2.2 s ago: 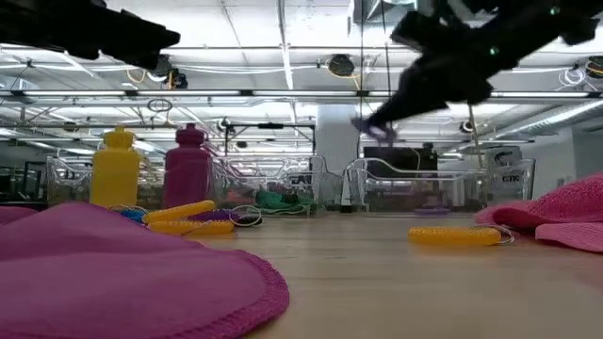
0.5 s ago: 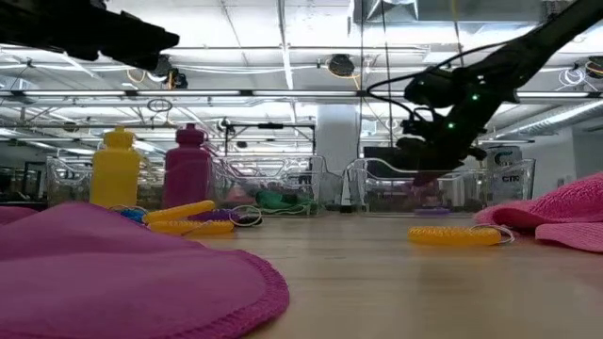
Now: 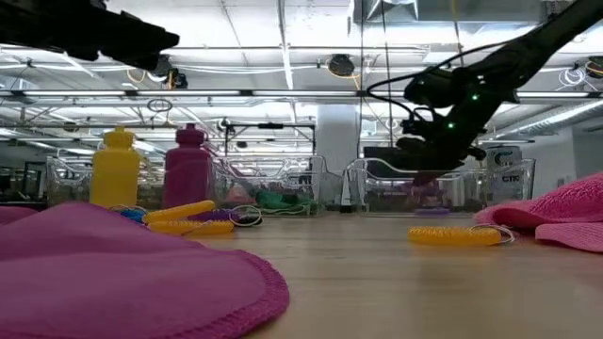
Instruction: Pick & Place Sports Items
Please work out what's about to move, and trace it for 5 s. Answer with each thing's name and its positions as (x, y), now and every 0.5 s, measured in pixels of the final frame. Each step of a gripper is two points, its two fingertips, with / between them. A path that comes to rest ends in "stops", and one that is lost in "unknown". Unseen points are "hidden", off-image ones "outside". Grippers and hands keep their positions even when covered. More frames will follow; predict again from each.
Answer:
purple spiral wristband: (421, 191) (419, 201) (419, 207) stops
left gripper: (178, 41)/(178, 37) (178, 41)/(178, 37) (178, 41)/(178, 37) (178, 55)/(178, 50) (178, 78)/(179, 73) (178, 101)/(179, 96) (176, 152)/(176, 147) (176, 168)/(176, 163) (155, 176)/(159, 170) (153, 184)/(157, 178) (153, 190)/(156, 184)
right gripper: (414, 185)/(418, 186) (408, 185)/(421, 186) (384, 176)/(406, 179) (362, 144)/(383, 148) (343, 97)/(356, 101) (323, 50)/(329, 55) (319, 42)/(323, 47) stops

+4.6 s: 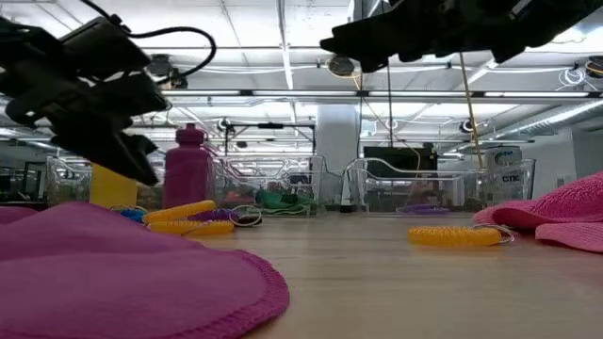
blue spiral wristband: (135, 216) (135, 216) (135, 216) (139, 208) (184, 166) (251, 111) (269, 92) (284, 77) (284, 78) (287, 76) (297, 69)
left gripper: (153, 186)/(156, 180) (154, 191)/(156, 186) (122, 215)/(138, 212) (138, 207)/(147, 203) (189, 165)/(195, 161) (253, 109)/(258, 104) (270, 90)/(274, 85) (283, 76)/(286, 70) (282, 77)/(285, 72) (277, 71)/(280, 65) (267, 53)/(270, 47)
right gripper: (319, 42)/(323, 47) (319, 42)/(323, 47) (319, 42)/(323, 47) (319, 42)/(323, 47) (318, 45)/(318, 52) (314, 50)/(310, 62) (298, 57)/(303, 70) (287, 64)/(297, 76) (290, 69)/(295, 77) (295, 70)/(297, 75) (303, 64)/(306, 68)

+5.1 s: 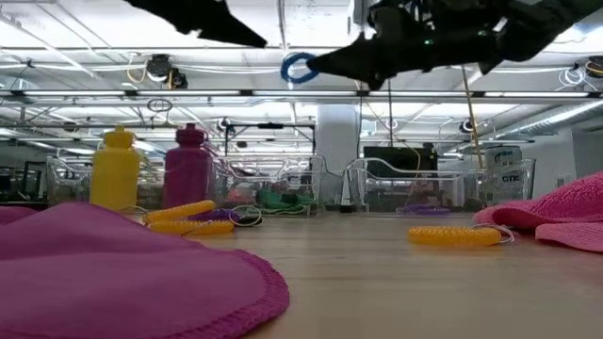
blue spiral wristband: (300, 68) (363, 105) (410, 150) (422, 191) (425, 199) (422, 203) stops
left gripper: (264, 48)/(267, 42) (228, 62)/(234, 57) (234, 93)/(246, 88) (244, 104)/(255, 96) (244, 104)/(255, 96) (242, 105)/(253, 97) (220, 106)/(233, 99) (162, 111)/(168, 108) (110, 150)/(133, 149) (86, 169)/(117, 170) (68, 192)/(108, 190)
right gripper: (305, 62)/(308, 66) (367, 97)/(370, 100) (409, 142)/(413, 144) (420, 184)/(425, 186) (421, 193)/(427, 194) (407, 183)/(421, 186) (364, 125)/(377, 130) (334, 87)/(346, 94) stops

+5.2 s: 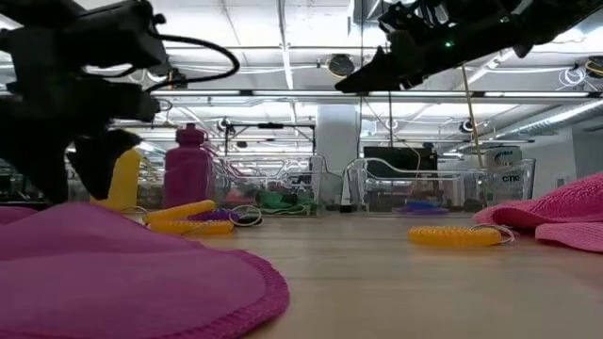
purple spiral wristband: hidden hidden hidden hidden hidden hidden (90, 206) (138, 166) (200, 114) (241, 96) (269, 84)
left gripper: (58, 203)/(102, 200) (45, 218)/(90, 213) (58, 218)/(91, 213) (70, 218)/(92, 214) (74, 218)/(89, 215) (63, 220)/(77, 217) (85, 208)/(94, 205) (151, 160)/(157, 157) (206, 107)/(212, 104) (245, 90)/(249, 86) (271, 78)/(274, 74)
right gripper: (334, 86)/(344, 91) (334, 86)/(344, 91) (334, 86)/(344, 91) (334, 86)/(344, 91) (334, 86)/(344, 91) (334, 86)/(344, 91) (332, 83)/(342, 89) (332, 83)/(341, 89) (320, 86)/(330, 91) (289, 79)/(299, 86) (272, 74)/(280, 82)

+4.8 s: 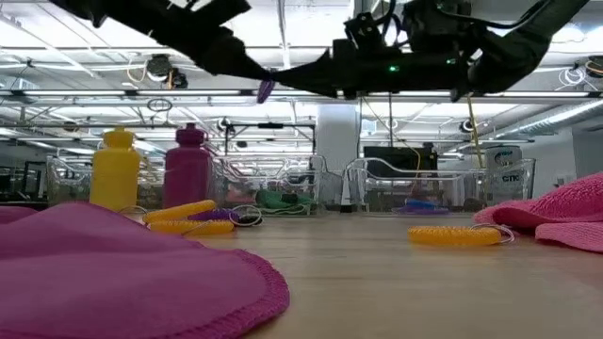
purple spiral wristband: (267, 86) (273, 81) (279, 75) (279, 77) (278, 77) (294, 72) (354, 98) (396, 150) (406, 171) (411, 183) (415, 192)
left gripper: (269, 80)/(271, 75) (275, 76)/(277, 71) (281, 72)/(283, 68) (280, 75)/(283, 70) (272, 78)/(274, 72) (243, 80)/(248, 72) (238, 81)/(244, 72) (241, 79)/(246, 70) stops
right gripper: (271, 74)/(280, 83) (273, 74)/(280, 82) (274, 74)/(280, 80) (275, 76)/(279, 80) (277, 76)/(280, 80) (294, 70)/(297, 74) (354, 96)/(358, 100) (394, 148)/(399, 151) (404, 169)/(408, 171) (408, 181)/(412, 183) (411, 191)/(416, 192)

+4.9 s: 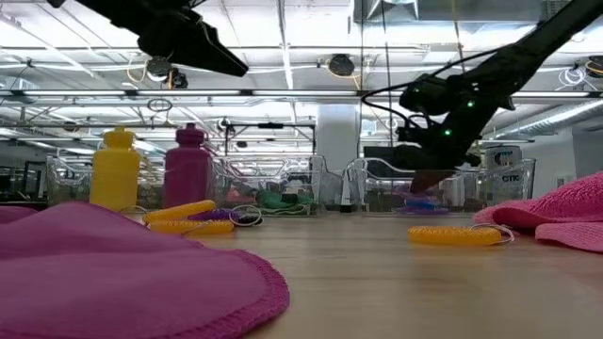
left gripper: (242, 77)/(249, 69) (242, 77)/(249, 69) (242, 77)/(249, 69) (242, 77)/(249, 69) (242, 77)/(249, 69) (243, 76)/(249, 69) (247, 73)/(252, 67) (247, 71)/(252, 66) (231, 82)/(244, 79) (188, 138)/(230, 147) (168, 190)/(211, 193)
right gripper: (411, 191)/(416, 192) (410, 191)/(416, 192) (410, 191)/(416, 192) (408, 191)/(416, 192) (398, 186)/(415, 187) (371, 160)/(394, 162) (335, 99)/(351, 107) (321, 72)/(330, 80) (321, 64)/(324, 71) (341, 91)/(345, 96) (346, 87)/(356, 92)

